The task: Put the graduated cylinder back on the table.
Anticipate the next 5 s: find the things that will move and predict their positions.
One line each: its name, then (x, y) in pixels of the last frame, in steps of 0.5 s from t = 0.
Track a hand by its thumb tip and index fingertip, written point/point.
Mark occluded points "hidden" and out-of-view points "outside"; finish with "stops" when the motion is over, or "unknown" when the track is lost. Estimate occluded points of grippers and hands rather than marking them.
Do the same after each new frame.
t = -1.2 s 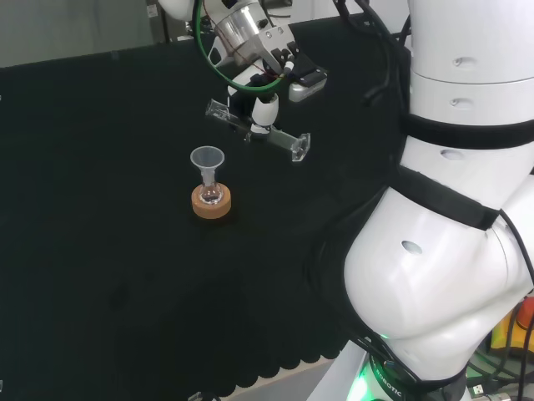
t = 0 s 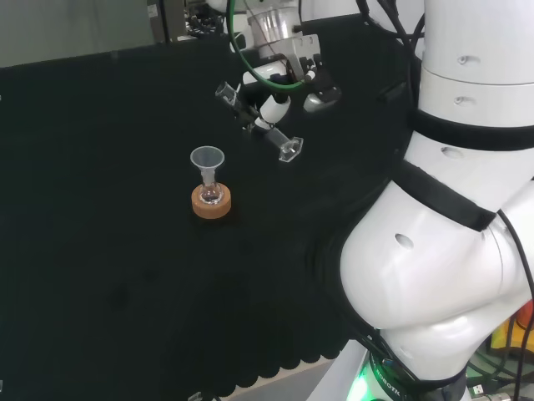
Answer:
clear graduated cylinder: (258, 121) (255, 118) (251, 118) (247, 121) (245, 122) (244, 125) (246, 128) stops
robot hand: (249, 129)/(239, 111) (244, 125)/(236, 106) (242, 126)/(234, 107) (239, 130)/(232, 112) (237, 131)/(230, 114) (237, 134)/(230, 118) (238, 136)/(232, 122) stops

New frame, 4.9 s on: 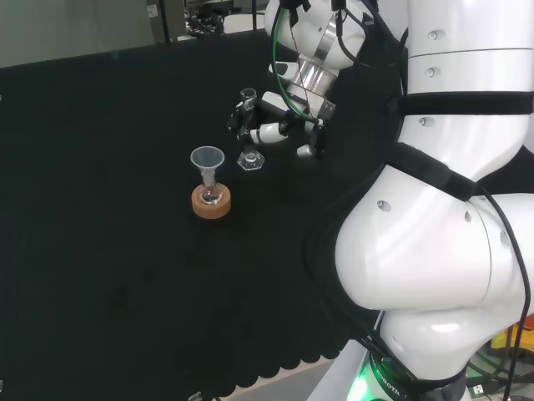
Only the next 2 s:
robot hand: (241, 137)/(231, 124) (241, 133)/(231, 121) (243, 128)/(233, 111) (246, 121)/(235, 94) (256, 102)/(247, 69)

